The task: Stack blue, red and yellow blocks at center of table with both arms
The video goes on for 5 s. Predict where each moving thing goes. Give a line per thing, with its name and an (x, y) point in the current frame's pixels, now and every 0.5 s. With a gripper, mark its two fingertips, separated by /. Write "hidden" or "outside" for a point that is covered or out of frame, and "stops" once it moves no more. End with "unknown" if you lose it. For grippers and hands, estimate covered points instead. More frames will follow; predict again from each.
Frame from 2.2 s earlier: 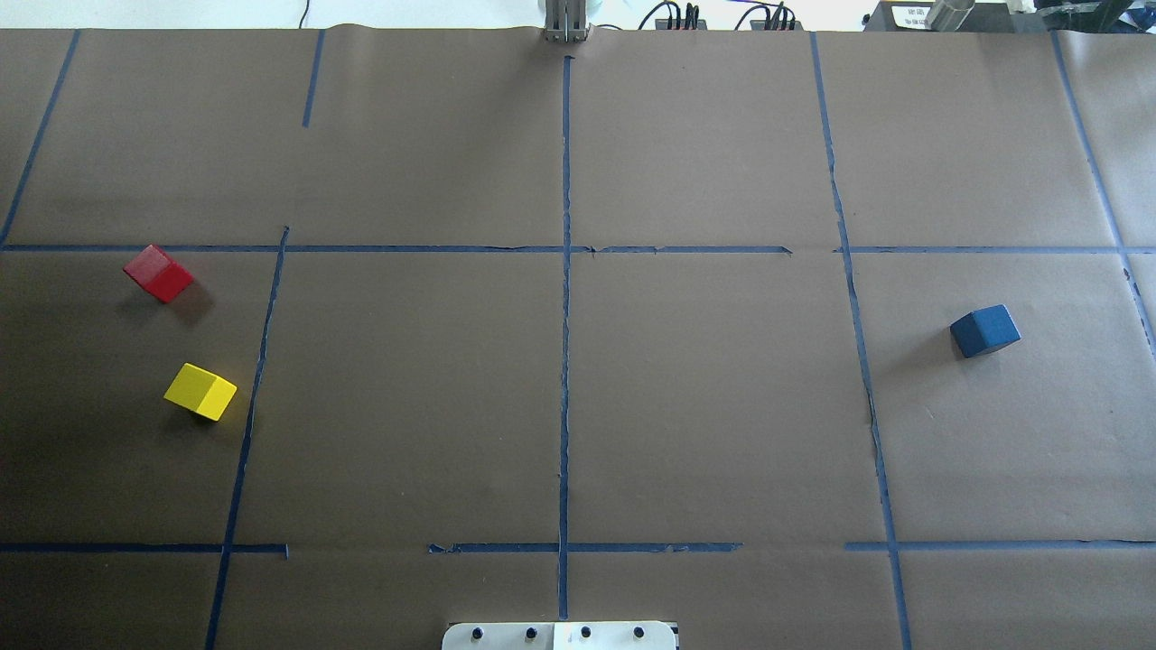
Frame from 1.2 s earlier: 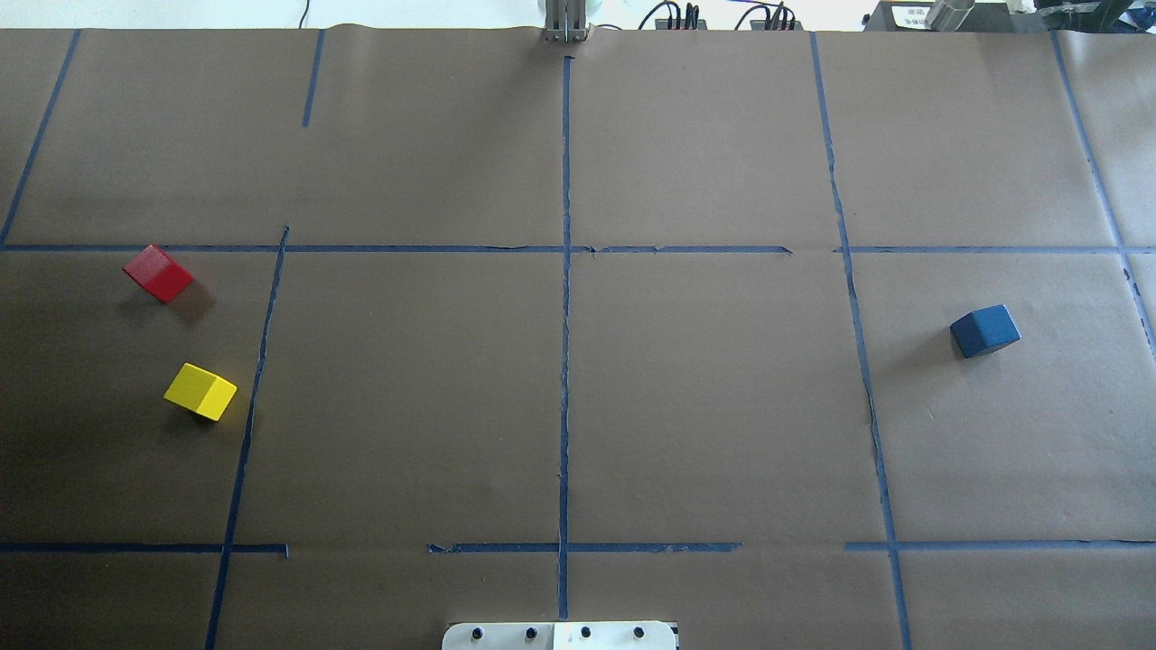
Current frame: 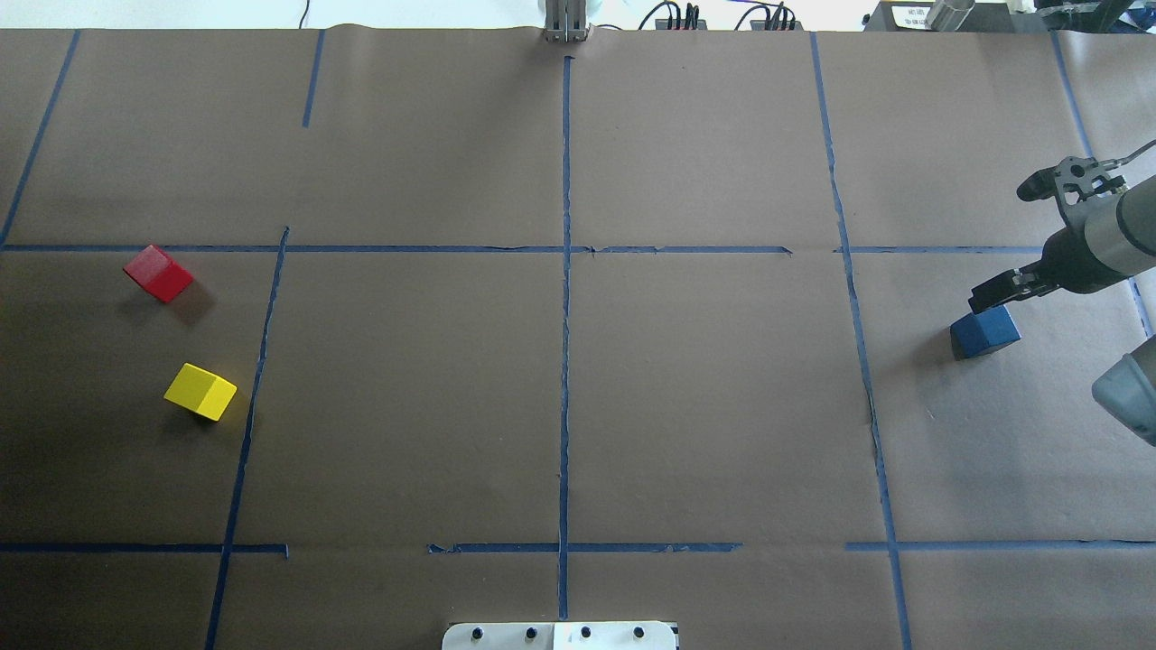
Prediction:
blue block: (984, 330) (984, 330) (984, 330) (970, 320) (888, 297) (735, 286) (620, 285) (565, 300) (563, 304) stops
robot's right gripper: (976, 346)/(1034, 333) (969, 367)/(1026, 353) (961, 376)/(1013, 363) (962, 373)/(994, 365) (885, 335)/(920, 332) (730, 312)/(768, 313) (607, 301)/(645, 306) (554, 318)/(592, 321) (548, 322)/(586, 325) (540, 297)/(606, 303) (615, 201)/(683, 212)

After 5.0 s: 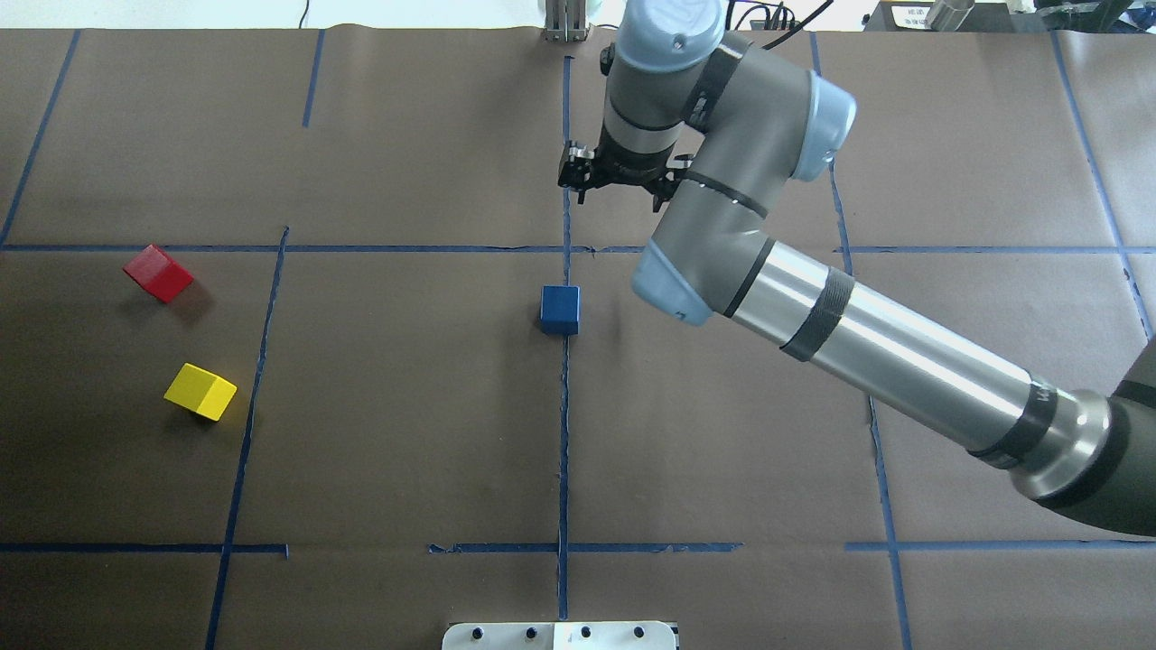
red block: (159, 273) (159, 273) (159, 273) (159, 273) (159, 273) (159, 273) (159, 273) (165, 270) (183, 261) (209, 245) (356, 248)
robot's left gripper: outside outside outside outside outside/(19, 253) (91, 238)/(128, 275) (121, 257)/(160, 293) (141, 270)/(177, 302) (171, 257)/(196, 277) (222, 235)/(251, 251) (354, 243)/(387, 252)
robot's right gripper: (606, 205)/(674, 216) (804, 169)/(873, 168) (1024, 215)/(1090, 197) outside outside stops

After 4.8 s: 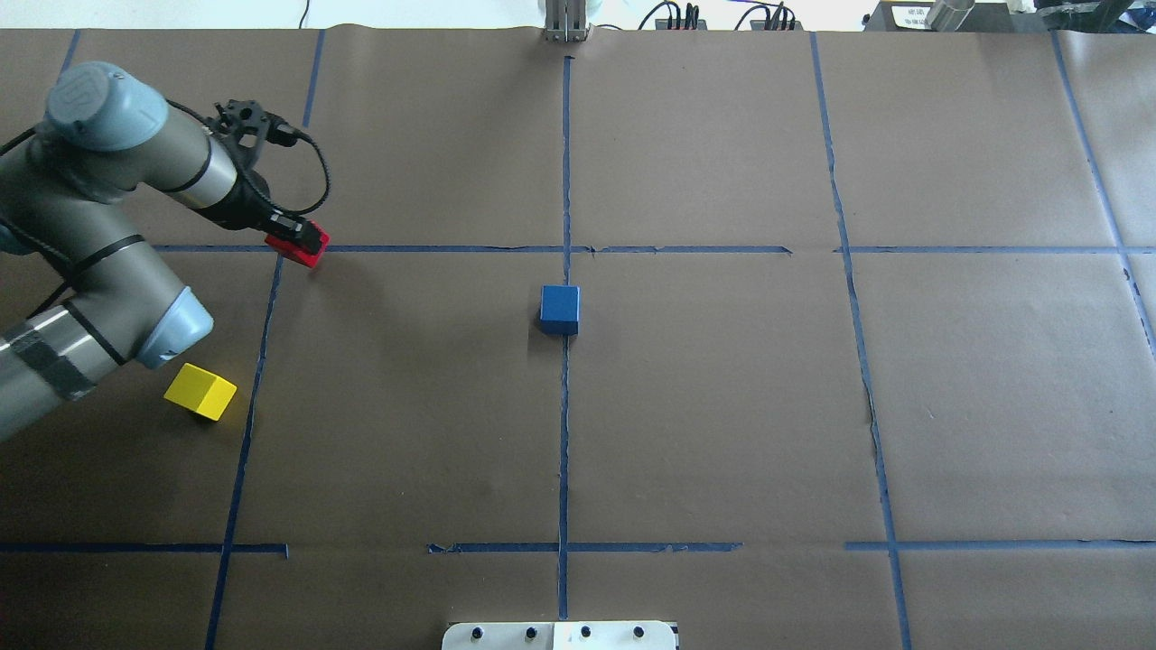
red block: (296, 242) (450, 257) (519, 284) (549, 310) (557, 311) (555, 301) stops
robot's left gripper: (303, 238)/(334, 250) (430, 256)/(466, 261) (512, 293)/(552, 295) (538, 318)/(578, 321) (539, 314)/(580, 317) (534, 297)/(574, 299) (535, 296)/(575, 299) stops

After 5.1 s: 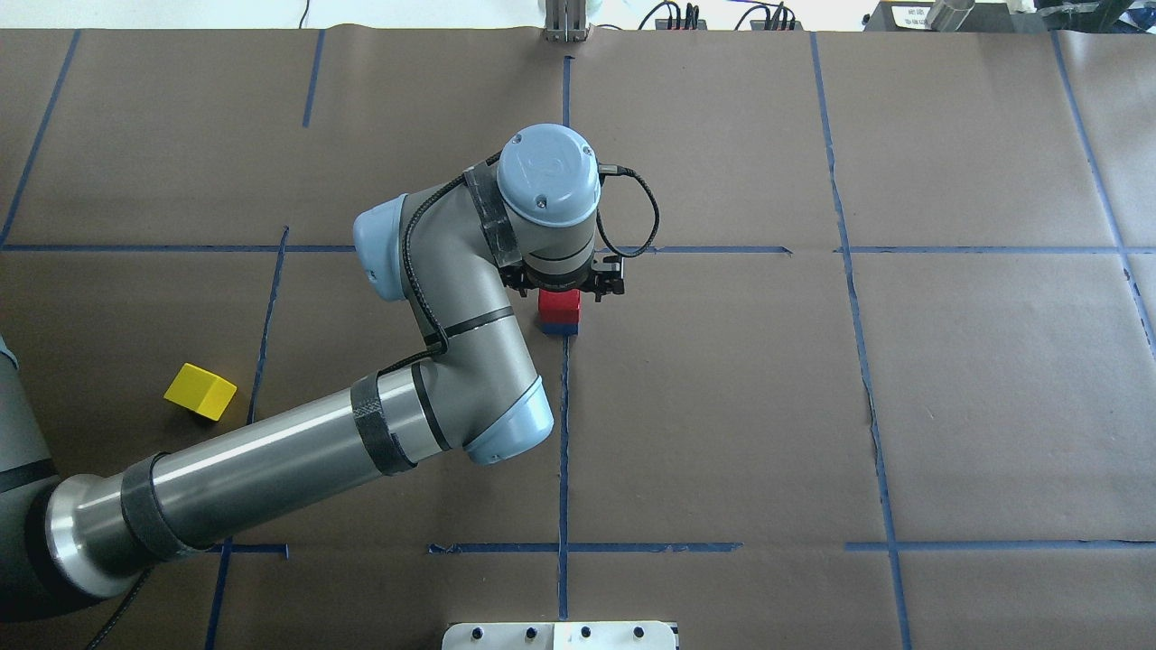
yellow block: (200, 392) (200, 392) (200, 392) (200, 392) (200, 392) (200, 392) (200, 392) (201, 392) (215, 387) (263, 367) (421, 303)
robot's left gripper: (535, 292)/(590, 296) (480, 259)/(551, 266) (274, 264)/(339, 288) (131, 326)/(188, 358) (125, 345)/(184, 369) (158, 358)/(218, 380) (173, 373)/(232, 395) (185, 383)/(237, 403) (209, 383)/(243, 397) (292, 343)/(333, 354) (432, 289)/(475, 295)

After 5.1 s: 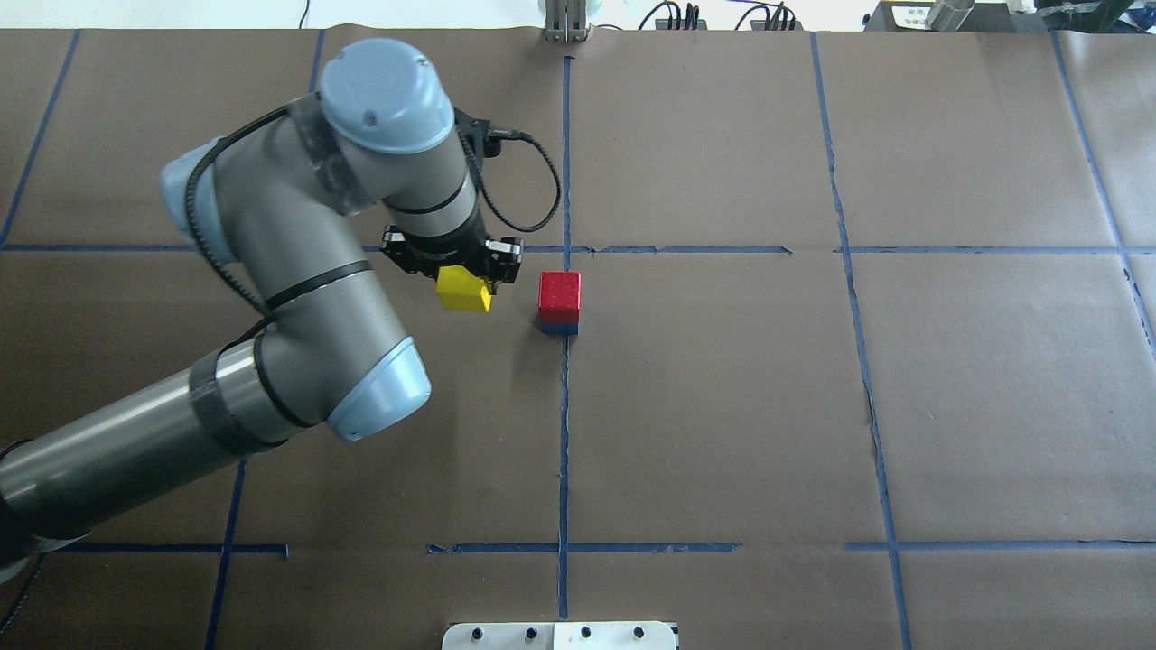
yellow block: (464, 285) (498, 283) (532, 281) (554, 283) (554, 285) (556, 284) stops
robot's left gripper: (464, 278)/(508, 282) (516, 272)/(560, 276) (534, 281)/(577, 283) (535, 284)/(577, 286) (535, 287)/(577, 289) (539, 283)/(581, 285) (539, 281)/(581, 283) (539, 277)/(581, 279) (539, 277)/(581, 279) (529, 273)/(594, 275) (508, 242)/(582, 244)

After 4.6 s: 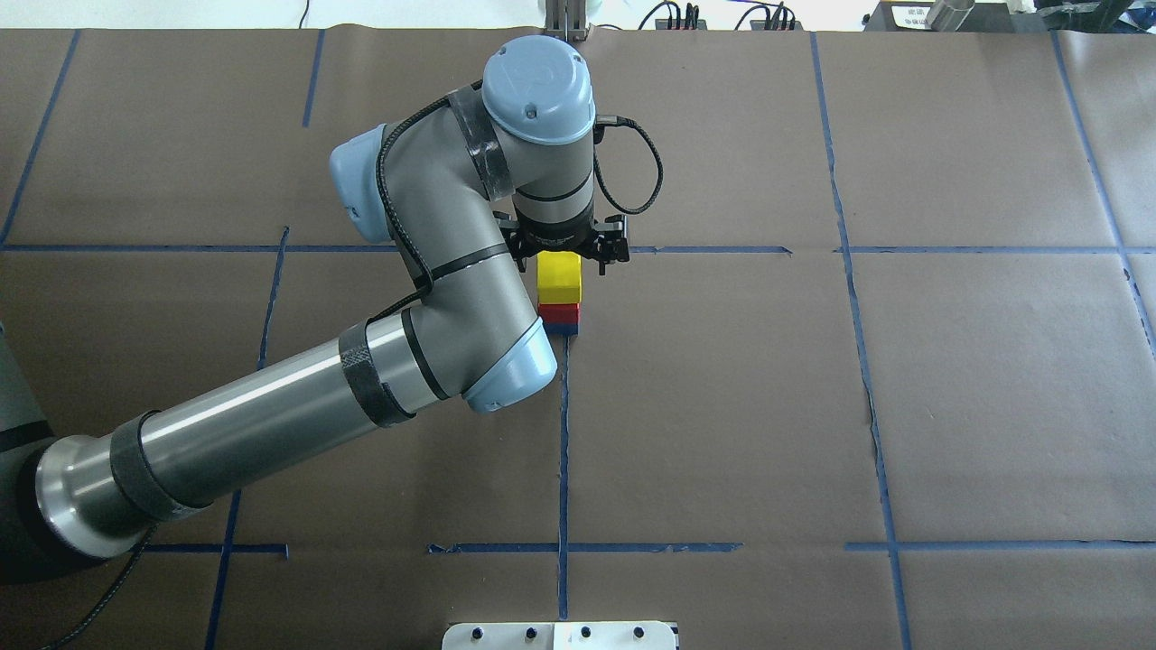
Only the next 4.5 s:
robot's left gripper: (528, 266)/(598, 269) (480, 231)/(554, 234) (264, 181)/(336, 192) outside/(35, 185) outside outside outside outside outside outside

